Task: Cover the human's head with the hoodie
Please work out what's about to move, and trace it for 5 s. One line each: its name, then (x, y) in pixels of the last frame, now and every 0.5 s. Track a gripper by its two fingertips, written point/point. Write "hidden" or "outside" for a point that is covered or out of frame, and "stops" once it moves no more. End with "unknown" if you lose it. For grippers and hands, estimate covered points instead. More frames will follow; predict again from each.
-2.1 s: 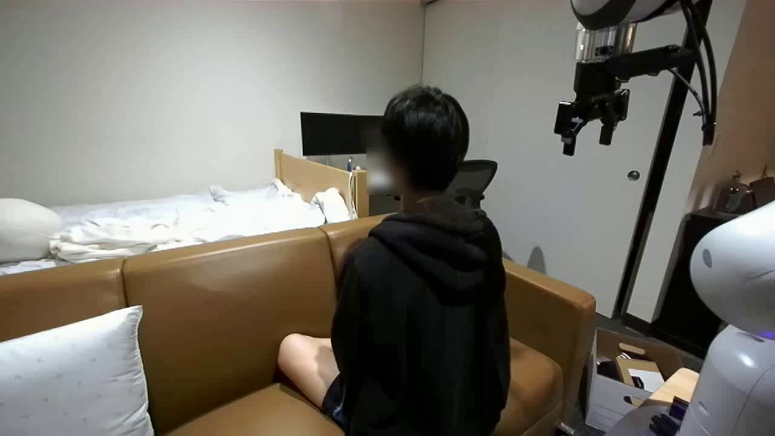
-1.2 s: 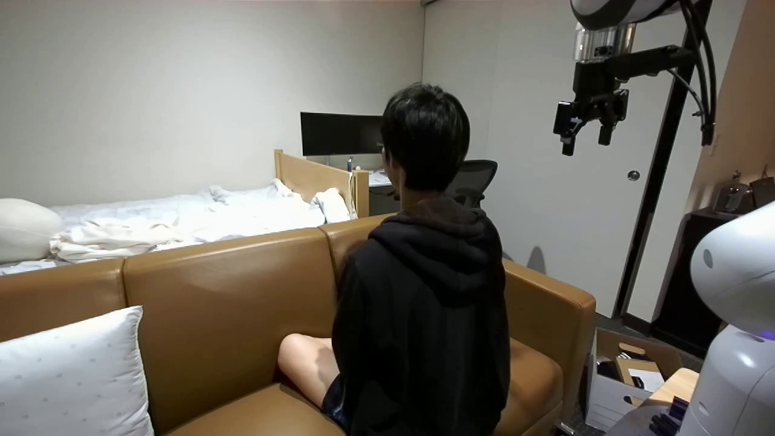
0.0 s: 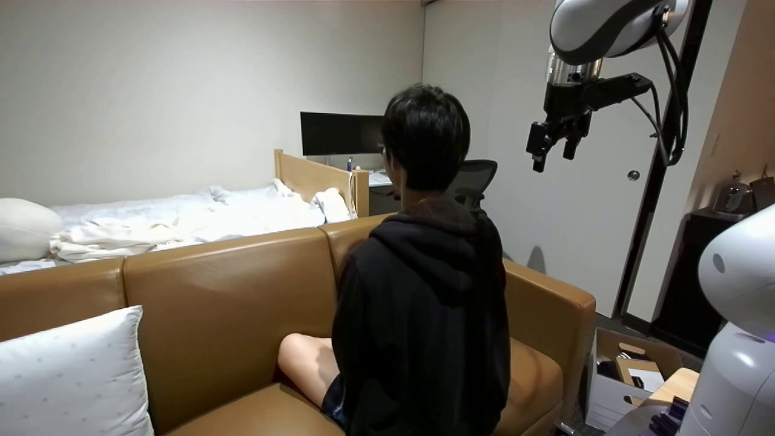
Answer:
gripper: (567, 159)/(539, 171) (552, 150)/(531, 164) (538, 152)/(530, 168) (529, 155)/(536, 174) (515, 155)/(533, 175) (516, 155)/(533, 175) (514, 155)/(531, 175) (491, 159)/(508, 179) (477, 159)/(496, 179) (458, 160)/(480, 180) (461, 165)/(488, 182)

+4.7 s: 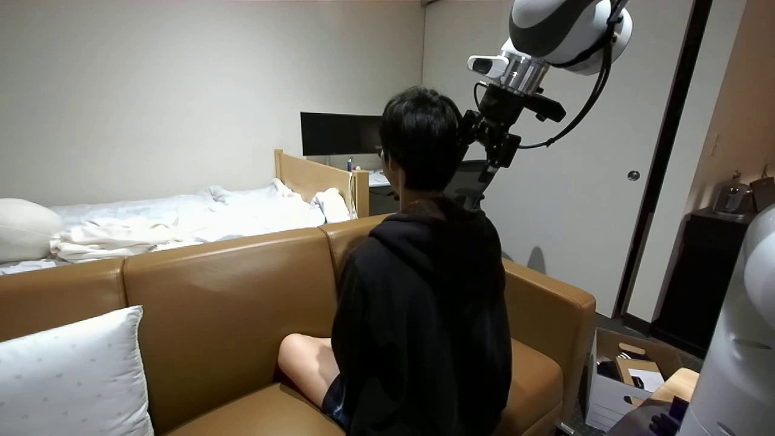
gripper: (458, 162)/(481, 181) (462, 164)/(489, 181) (459, 170)/(485, 187) (457, 177)/(482, 195) (452, 186)/(474, 205) (449, 196)/(469, 215) (446, 202)/(466, 221) (443, 212)/(462, 230) (443, 218)/(462, 237) (442, 220)/(460, 238) (444, 227)/(454, 239)

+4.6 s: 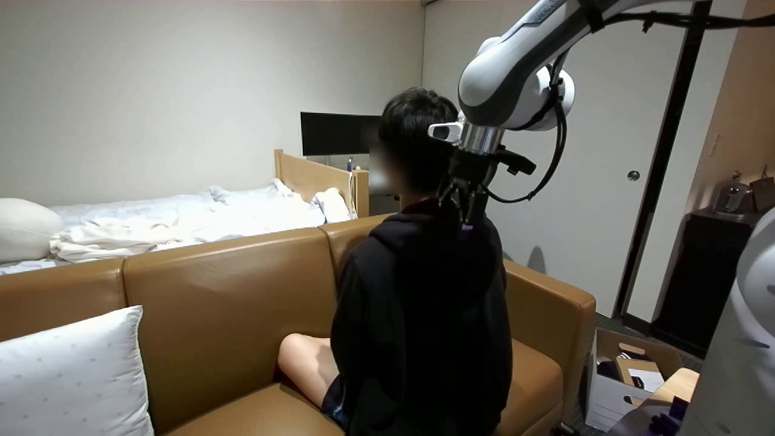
black hoodie hood: (441, 246) (441, 245) (441, 244) (441, 243) (446, 235) (449, 226) (453, 217) (457, 208) (462, 197) (466, 189) (470, 182)
gripper: (442, 220)/(460, 239) (444, 228)/(453, 238) (447, 230)/(449, 232) (448, 221)/(449, 223) (447, 204)/(448, 206) (447, 192)/(448, 194) (451, 175)/(452, 177) (455, 161)/(456, 163) (461, 148)/(462, 150) (468, 140)/(468, 142) (475, 130)/(476, 132)

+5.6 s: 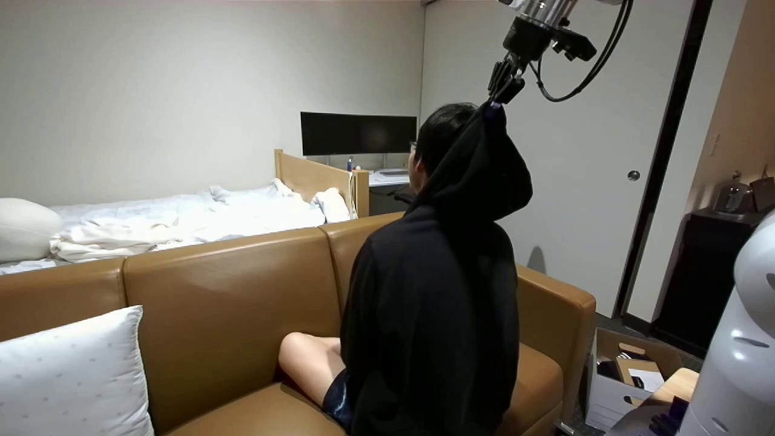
black hoodie hood: (475, 173) (485, 159) (487, 154) (485, 155) (481, 151) (476, 149) (481, 155) (477, 158) (475, 160) stops
gripper: (486, 116)/(487, 117) (503, 92)/(504, 94) (511, 91)/(512, 92) (504, 94)/(504, 95) (489, 88)/(490, 90) (477, 82)/(478, 84) (490, 95)/(490, 96) (488, 101)/(488, 102) (482, 105)/(482, 106) (487, 116)/(487, 117) (486, 116)/(486, 117)

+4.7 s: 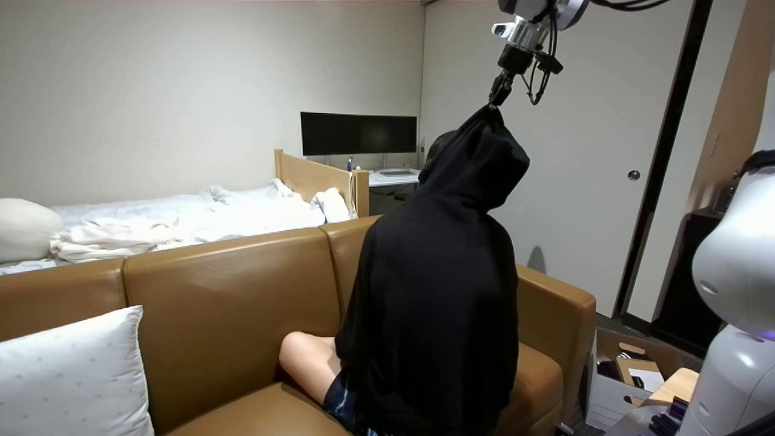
black hoodie hood: (476, 165) (473, 164) (471, 164) (462, 167) (451, 170) (446, 172) (444, 171) (442, 170) (440, 168) (431, 166) (422, 164)
gripper: (487, 117)/(487, 117) (485, 116)/(485, 117) (484, 116)/(484, 116) (472, 121)/(472, 121) (446, 136)/(446, 137) (440, 142)/(440, 143) (435, 143)/(435, 144) (434, 142)/(433, 143) (438, 138)/(436, 142) (444, 126)/(440, 131) (454, 107)/(447, 112)

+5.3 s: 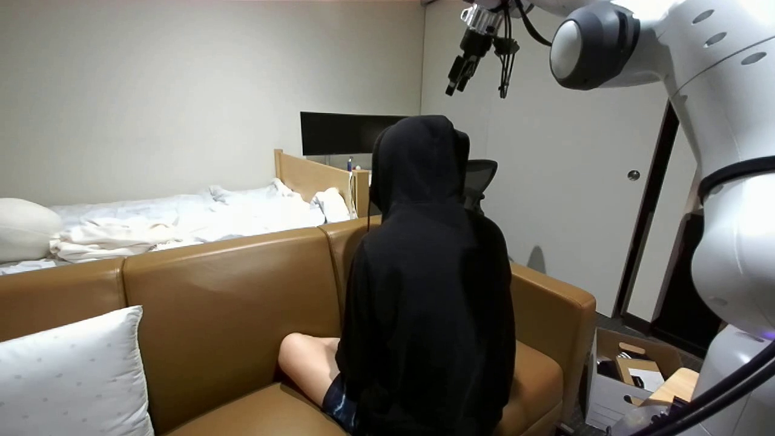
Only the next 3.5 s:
gripper: (460, 91)/(449, 95) (454, 64)/(435, 62) (430, 64)/(406, 57) (424, 76)/(397, 66) (429, 101)/(398, 89) (420, 141)/(385, 130) (420, 169)/(383, 160) (425, 165)/(387, 155)

